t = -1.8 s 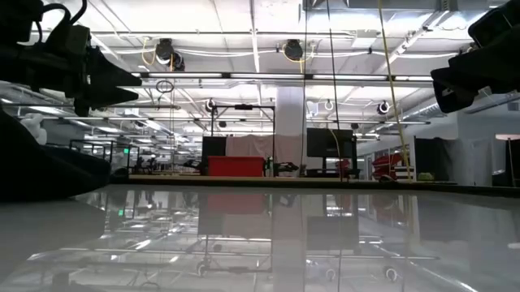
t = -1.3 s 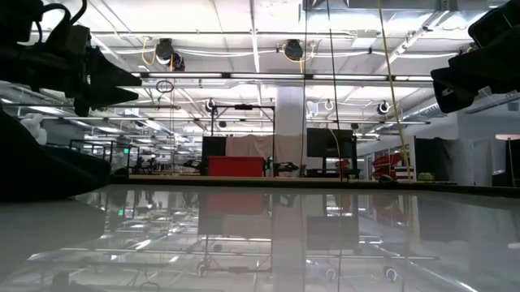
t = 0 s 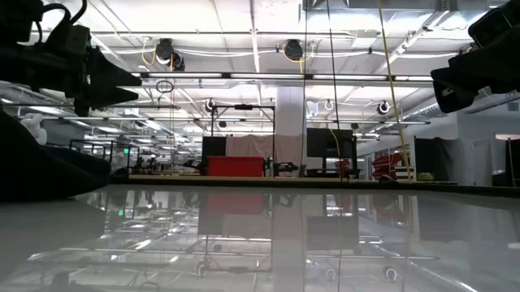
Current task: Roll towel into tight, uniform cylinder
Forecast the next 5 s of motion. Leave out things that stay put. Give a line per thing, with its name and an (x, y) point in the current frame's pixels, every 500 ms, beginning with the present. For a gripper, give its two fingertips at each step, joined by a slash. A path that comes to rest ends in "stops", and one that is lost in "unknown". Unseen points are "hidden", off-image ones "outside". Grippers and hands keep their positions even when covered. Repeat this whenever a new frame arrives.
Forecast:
black cloth towel: (37, 166) (37, 166) (37, 166) (37, 166) (37, 166) (37, 166) (37, 166) (37, 166) (37, 166) (37, 166) (45, 159)
robot's left gripper: (139, 97)/(141, 83) (139, 97)/(141, 83) (139, 97)/(141, 83) (139, 87)/(142, 75) (140, 81)/(143, 68) (139, 48)/(138, 32) (146, 21)/(146, 4) (154, 59)/(151, 43) (107, 122)/(93, 108) (104, 176)/(86, 181) (107, 172)/(106, 172)

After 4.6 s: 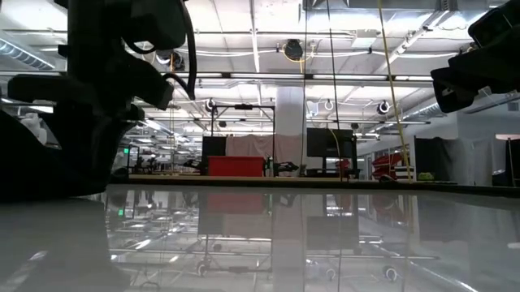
black cloth towel: (37, 166) (47, 157) (120, 128) (221, 112) (227, 115) (229, 130) (244, 142) (250, 143) (254, 144) (263, 149) (289, 161)
robot's left gripper: (105, 176)/(89, 181) (122, 162)/(121, 162) (218, 62)/(218, 62) outside outside (286, 30)/(286, 30) (302, 56)/(302, 56) (313, 64)/(313, 64) (316, 60)/(316, 60) (306, 68)/(306, 68) (315, 89)/(316, 88)
robot's right gripper: (450, 69)/(435, 79) (450, 69)/(435, 79) (450, 69)/(435, 79) (448, 55)/(432, 64) (448, 49)/(432, 58) (431, 43)/(418, 55) (408, 52)/(386, 68) (379, 91)/(371, 94) (352, 109)/(349, 109) (345, 111)/(345, 111) (366, 121)/(366, 121)

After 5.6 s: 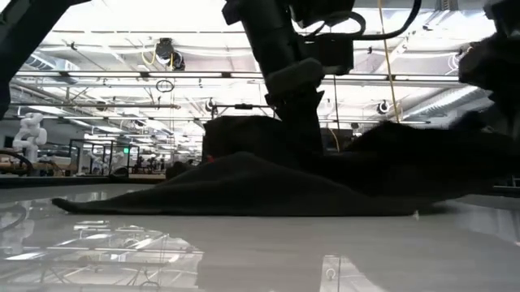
black cloth towel: (318, 175) (318, 178) (321, 178) (323, 178) (323, 178) (325, 180) (341, 166) (295, 115) (276, 105) (249, 127) (220, 143)
robot's left gripper: (317, 150)/(319, 153) (253, 126)/(250, 122) (158, 109)/(113, 80) (149, 220)/(115, 235) (141, 197)/(109, 212) (150, 235)/(132, 247) (157, 168)/(157, 169) outside outside (193, 17)/(193, 17) (199, 23)/(199, 23)
robot's right gripper: outside outside (506, 176)/(506, 176) (504, 171)/(504, 171) (502, 169)/(502, 169) (500, 168)/(500, 168) (469, 120)/(469, 120) (405, 47)/(405, 47) (447, 102)/(441, 106) (468, 104)/(440, 114) (458, 135)/(417, 137)

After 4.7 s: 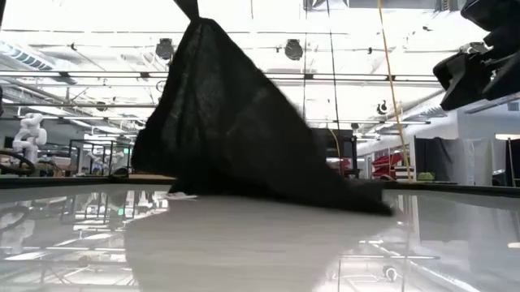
black cloth towel: (232, 138) (213, 146) (214, 145) (216, 144) (232, 137) (265, 119) (297, 102) (305, 98) (301, 107) (315, 109) (316, 101)
robot's left gripper: (196, 23)/(196, 23) (199, 24)/(199, 24) (199, 21)/(199, 21) (201, 19)/(201, 19) (199, 6)/(199, 6) outside outside outside outside (208, 4)/(208, 4) outside
robot's right gripper: (484, 105)/(444, 115) (418, 137)/(380, 137) (356, 219)/(324, 200) (338, 234)/(324, 229) (370, 102)/(369, 102) outside outside outside outside outside outside

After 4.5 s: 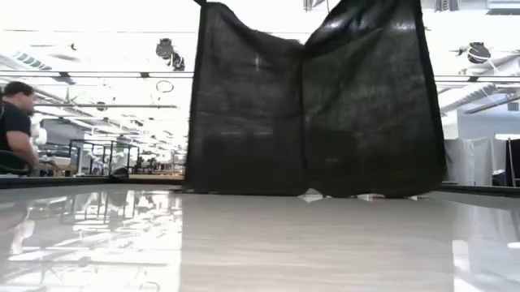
black cloth towel: (315, 109) (316, 101) (306, 91) (273, 93) (326, 177) (325, 190) (317, 204) (317, 204) (308, 202) (294, 200) (268, 199)
robot's left gripper: (208, 4)/(208, 4) outside outside outside (242, 72)/(242, 72) (238, 102)/(241, 108) (261, 120)/(267, 124) (268, 178)/(274, 181) (238, 188)/(238, 199) (212, 180)/(206, 191) (187, 159)/(176, 167)
robot's right gripper: outside outside outside (416, 7)/(416, 7) (411, 106)/(411, 106) (404, 110)/(403, 108) (406, 110)/(401, 111) (403, 127)/(397, 131) (400, 184)/(393, 183) (402, 215)/(394, 216) (376, 142)/(363, 158)

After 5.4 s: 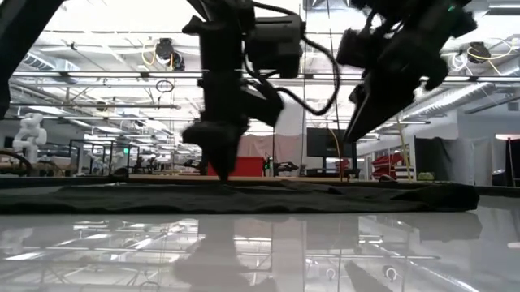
robot's left gripper: (233, 171)/(228, 180) (247, 188)/(244, 196) (243, 198)/(240, 208) (243, 198)/(239, 208) (242, 199)/(239, 208) (241, 195)/(238, 204) (237, 149)/(234, 156) (194, 149)/(187, 156) (141, 157)/(135, 164) (95, 189)/(86, 194) (110, 170)/(98, 172)
robot's right gripper: (350, 147)/(345, 149) (336, 191)/(334, 187) (342, 192)/(342, 191) (367, 168)/(367, 168) (391, 174)/(389, 171) (384, 171)/(377, 173) (467, 211)/(451, 212) (420, 149)/(406, 151) (376, 144)/(364, 144) (355, 160)/(345, 160) (353, 173)/(344, 173)

